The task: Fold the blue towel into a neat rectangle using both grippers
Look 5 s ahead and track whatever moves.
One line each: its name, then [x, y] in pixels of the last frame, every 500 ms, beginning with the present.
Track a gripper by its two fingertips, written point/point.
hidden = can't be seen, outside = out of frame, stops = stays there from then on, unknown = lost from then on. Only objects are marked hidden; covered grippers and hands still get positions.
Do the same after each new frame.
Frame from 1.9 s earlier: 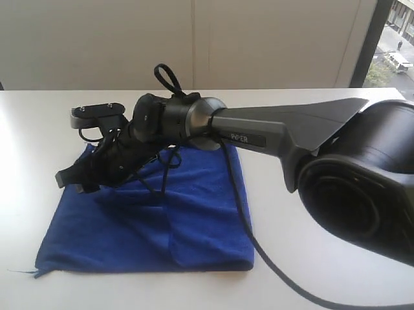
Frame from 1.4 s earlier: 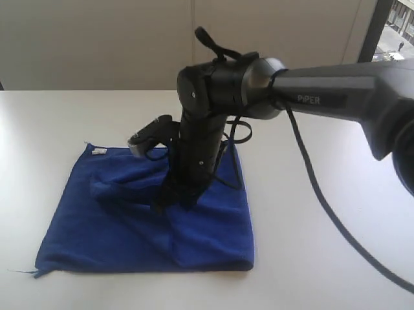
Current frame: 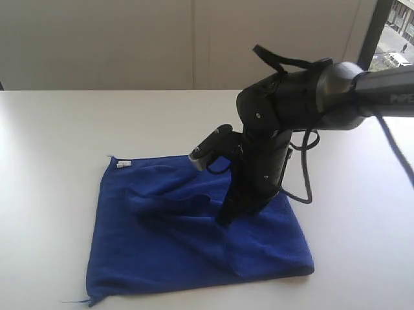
robot's left gripper: outside [27, 143]/[29, 144] [97, 138]/[104, 140] [95, 132]/[116, 138] [97, 130]/[117, 137] [123, 135]/[142, 134] [138, 144]/[158, 135] [143, 136]/[158, 146] [146, 126]/[154, 145] [148, 137]/[156, 154] [150, 134]/[157, 147]
robot's right gripper: [250, 212]/[251, 212] [227, 198]/[227, 198] [199, 189]/[212, 168] [200, 209]/[207, 186] [201, 188]/[202, 186] [222, 168]/[222, 168] [245, 164]/[245, 164] [267, 150]/[268, 149] stops

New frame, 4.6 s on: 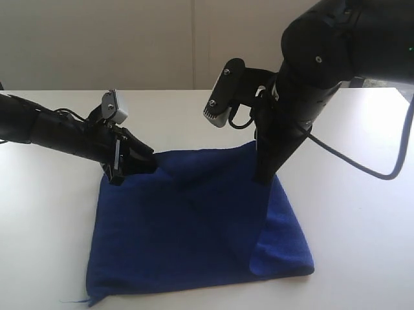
blue towel: [193, 223] [193, 223] [193, 223] [193, 223] [193, 223] [194, 220] [193, 222] [192, 223] [188, 223] [184, 222] [181, 222]
robot's left gripper: [148, 134]/[157, 151] [150, 135]/[157, 147] [148, 135]/[157, 153] [157, 136]/[166, 154] [156, 138]/[162, 148] [152, 129]/[153, 131] [149, 92]/[150, 94] [141, 95]/[142, 97] [130, 90]/[131, 93] [128, 92]/[128, 94] [121, 97]/[121, 99]
robot's right gripper: [269, 150]/[270, 149] [269, 150]/[270, 149] [273, 145]/[273, 145] [276, 145]/[276, 144] [276, 145]/[276, 144] [274, 147]/[275, 147] [238, 166]/[238, 165] [148, 219]/[148, 218] [109, 250]/[109, 249] [95, 266]/[96, 265] [97, 282]/[97, 281]

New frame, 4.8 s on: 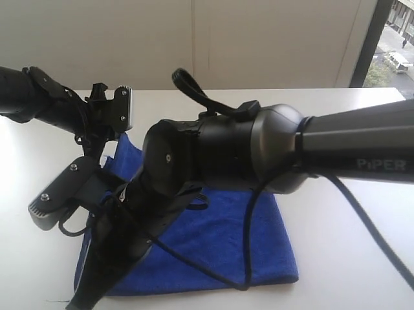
blue towel: [181, 222] [180, 223] [178, 223] [177, 224] [175, 224] [174, 226] [174, 227] [173, 228] [181, 231] [191, 236] [185, 241]
robot's left gripper: [124, 98]/[124, 101] [114, 98]/[114, 100] [111, 105]/[111, 107] [104, 106]/[105, 108] [98, 92]/[102, 112] [85, 71]/[93, 100] [83, 60]/[97, 87] [119, 95]/[121, 96] outside/[2, 0] outside outside
robot's right gripper: [92, 272]/[93, 271] [94, 286]/[94, 285] [86, 284]/[87, 284] [84, 291]/[84, 290] outside/[79, 290] outside/[71, 272] [91, 263]/[116, 225] [221, 193]/[221, 193] [242, 220]/[242, 220] [303, 243]/[303, 243] [208, 282]/[208, 281]

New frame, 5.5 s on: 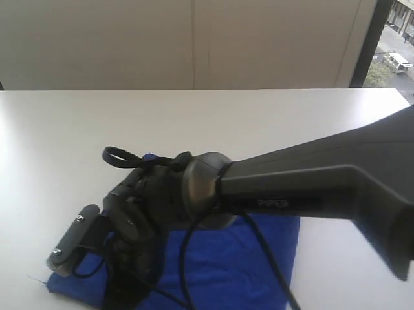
blue towel: [179, 247] [179, 247] [184, 243] [210, 226] [237, 220] [263, 214] [285, 209] [285, 209] [273, 210] [245, 217] [243, 217]
robot's right gripper: [137, 293]/[137, 293] [132, 189]/[132, 189] [173, 191]/[173, 190] [227, 173]/[227, 173] [303, 166]/[303, 166] [288, 138]/[288, 138] [265, 180]/[266, 180] [259, 194]/[259, 194] [237, 201]/[237, 201] [197, 205]/[197, 205] [187, 204]/[187, 204]

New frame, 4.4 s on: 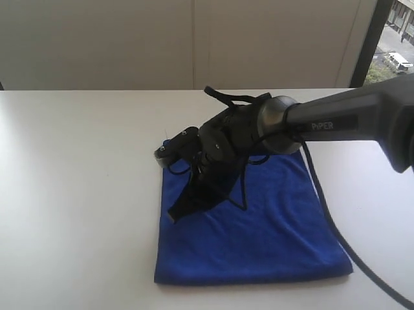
blue towel: [245, 217] [244, 217] [240, 215] [240, 215] [240, 215] [240, 215] [240, 215] [240, 215] [238, 228] [234, 233] [233, 225]
robot's left gripper: outside outside outside outside [141, 152]/[142, 154] [164, 214]/[163, 248] [184, 209]/[182, 248] [186, 226]/[183, 264] [180, 246]/[180, 251] [157, 256]/[156, 261] [158, 236]/[158, 240]
robot's right gripper: [205, 206]/[205, 205] [188, 205]/[188, 205] [182, 188]/[182, 188] [258, 133]/[258, 133] [321, 219]/[322, 218] [335, 272]/[334, 232] [334, 282]/[327, 240] [335, 293]/[325, 255] [331, 279]/[331, 278] outside [342, 264]/[342, 263]

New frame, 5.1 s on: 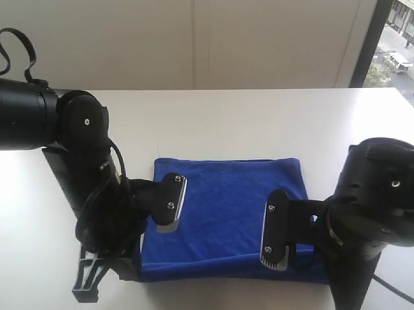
blue towel: [233, 223] [233, 214] [237, 204] [239, 200] [238, 195] [235, 191] [230, 187] [227, 185] [221, 186] [213, 187] [206, 188]
robot's left gripper: [160, 231]/[160, 236] [173, 190]/[174, 194] [188, 152]/[189, 156] [188, 119]/[189, 123] [183, 113]/[184, 117] [187, 111]/[189, 114] [179, 114]/[180, 117] [175, 112]/[184, 127] [142, 54]/[169, 79] [172, 139]/[174, 141] [150, 149]/[151, 150]
robot's right gripper: [343, 262]/[343, 260] [347, 235]/[347, 234] [338, 192]/[338, 191] [324, 173]/[325, 172] [308, 164]/[308, 163] [299, 158]/[300, 157] [296, 161]/[296, 160] [288, 171]/[297, 155] [295, 141]/[317, 121] [271, 165]/[271, 164] [268, 175]/[268, 175]

